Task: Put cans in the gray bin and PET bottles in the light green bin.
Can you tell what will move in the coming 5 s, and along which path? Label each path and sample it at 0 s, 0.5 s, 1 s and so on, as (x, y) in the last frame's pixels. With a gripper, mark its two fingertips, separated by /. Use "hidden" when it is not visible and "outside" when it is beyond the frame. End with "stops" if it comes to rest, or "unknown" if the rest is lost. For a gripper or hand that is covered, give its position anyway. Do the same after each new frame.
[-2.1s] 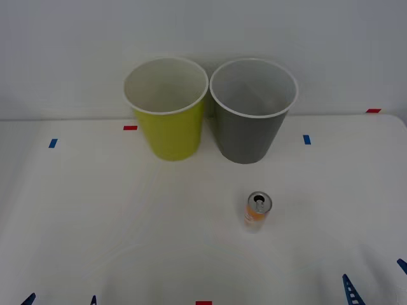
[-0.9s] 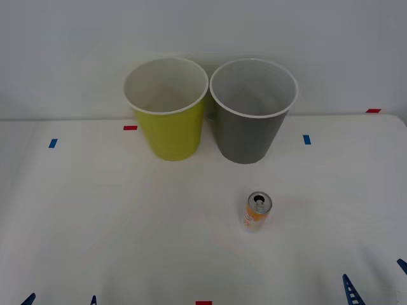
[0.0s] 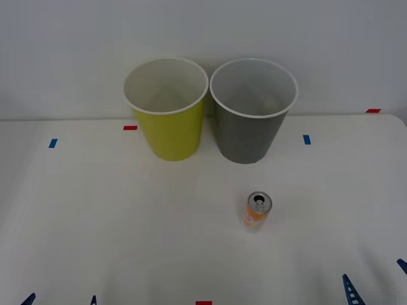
robot's right gripper: (348, 277)/(398, 262) (348, 277)/(398, 262) (348, 277)/(398, 262) (348, 277)/(398, 262) (348, 277)/(398, 262) (344, 281)/(393, 268) (313, 284)/(358, 263) (275, 254)/(315, 232) (255, 240)/(294, 219) (242, 223)/(279, 202) (236, 214)/(272, 193)

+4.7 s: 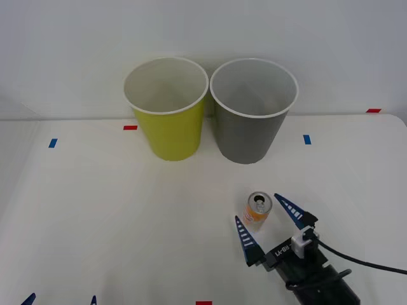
orange and white drink can: (258, 212) (258, 212) (258, 212) (261, 211) (269, 199) (280, 174) (280, 122) (276, 69) (263, 40) (256, 36) (247, 102)
robot's right gripper: (238, 217)/(274, 195) (236, 213)/(272, 192) (238, 208)/(267, 192) (253, 200)/(255, 199) (259, 184)/(260, 184) (271, 162)/(272, 162) (268, 106)/(270, 105) (268, 48)/(269, 47) (254, 24)/(256, 24) (249, 16)/(250, 16) (236, 26)/(268, 18)

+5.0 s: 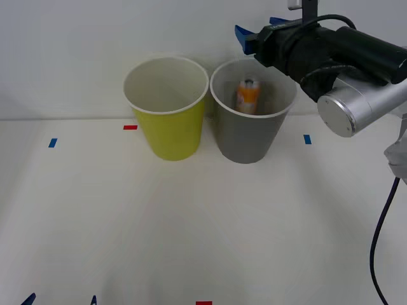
robot's right gripper: (236, 26)/(268, 18) (233, 28)/(276, 17) (273, 28)/(323, 20) (305, 102)/(351, 94) (295, 144)/(341, 137) (296, 158)/(340, 153) (322, 210)/(367, 207) (336, 235)/(383, 231) (355, 266)/outside (370, 291)/outside (369, 298)/outside

